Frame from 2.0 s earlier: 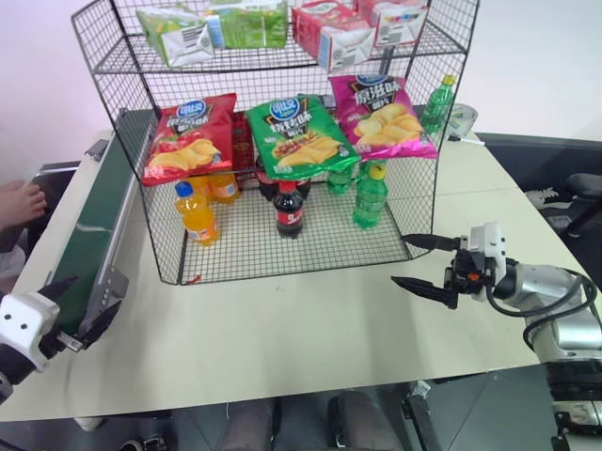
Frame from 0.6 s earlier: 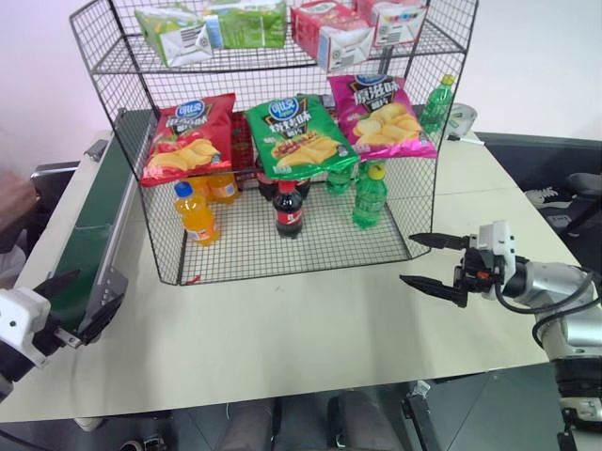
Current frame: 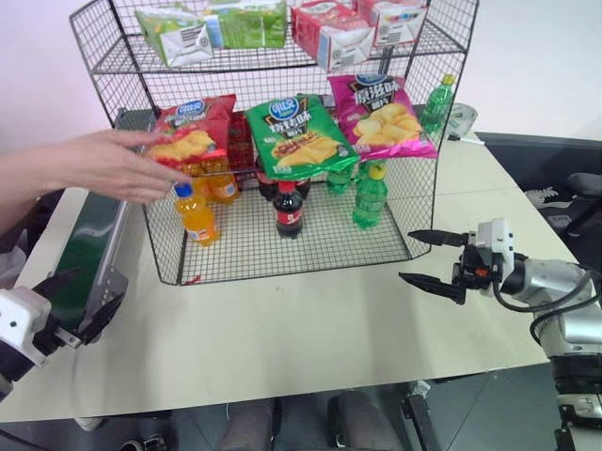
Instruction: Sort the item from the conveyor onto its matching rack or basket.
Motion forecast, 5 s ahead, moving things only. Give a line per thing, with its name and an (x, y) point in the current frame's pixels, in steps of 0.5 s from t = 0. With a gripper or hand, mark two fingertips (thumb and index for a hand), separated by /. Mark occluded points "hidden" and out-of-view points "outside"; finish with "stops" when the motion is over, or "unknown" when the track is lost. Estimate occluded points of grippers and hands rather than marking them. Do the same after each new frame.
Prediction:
red chip bag: (190, 132) (103, 114) (123, 116) (120, 131) (109, 153) (103, 173) (96, 194) (88, 216) (78, 243) (65, 279) (56, 303)
left gripper: (81, 269)/(124, 293) (74, 270)/(120, 292) (69, 274)/(115, 297) (63, 273)/(111, 294) (47, 278)/(97, 298) (29, 293)/(77, 318) (11, 308)/(57, 338) (0, 318)/(39, 342) (1, 312)/(41, 339) (15, 311)/(54, 338) (27, 311)/(49, 334)
right gripper: (407, 234)/(398, 273) (407, 233)/(397, 273) (404, 233)/(395, 272) (402, 234)/(393, 274) (401, 235)/(392, 275) (400, 236)/(390, 276) (398, 237)/(389, 277) (395, 238)/(387, 278) (358, 270)/(366, 327) (359, 263)/(364, 318) (360, 260)/(364, 313)
human hand: (167, 137)/(191, 179) (70, 115)/(90, 136) (112, 121)/(122, 133) (88, 135)/(98, 142) (49, 141)/(58, 143) outside outside outside outside outside outside

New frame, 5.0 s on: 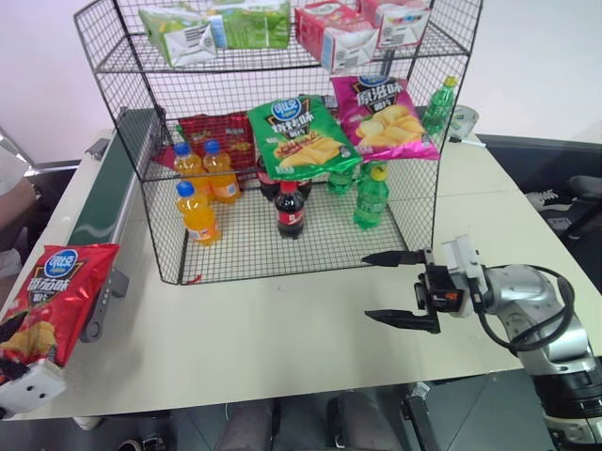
red chip bag: (56, 303) (67, 298) (79, 299) (94, 299) (118, 298) (151, 244) (154, 167) (145, 106) (150, 115) (161, 123) (175, 128)
left gripper: (27, 311)/(49, 334) (48, 312)/(58, 327) (71, 311)/(73, 322) (117, 294)/(118, 306) (143, 291)/(142, 302) (158, 231)/(167, 237) (157, 148)/(169, 158) (139, 68)/(156, 77) (150, 86)/(164, 93) (176, 110)/(183, 112) (195, 122)/(198, 126)
right gripper: (360, 260)/(364, 313) (362, 260)/(365, 311) (362, 260)/(364, 310) (365, 260)/(367, 308) (367, 258)/(369, 306) (367, 256)/(367, 303) (365, 247)/(364, 293) (364, 231)/(362, 273) (365, 199)/(358, 239) (362, 202)/(353, 242) (357, 204)/(347, 244)

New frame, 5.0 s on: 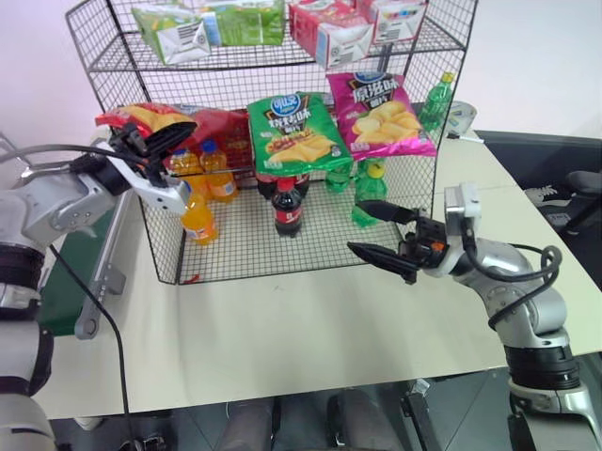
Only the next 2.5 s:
red chip bag: (175, 128) (180, 129) (180, 134) (180, 139) (181, 144) (184, 146)
left gripper: (195, 122)/(198, 126) (193, 137)/(196, 141) (192, 136)/(202, 157) (191, 134)/(209, 174) (173, 154)/(206, 196) (160, 226)/(200, 261)
right gripper: (357, 204)/(347, 244) (357, 212)/(349, 254) (363, 201)/(353, 241) (370, 189)/(357, 227) (365, 184)/(351, 225) (378, 210)/(369, 253)

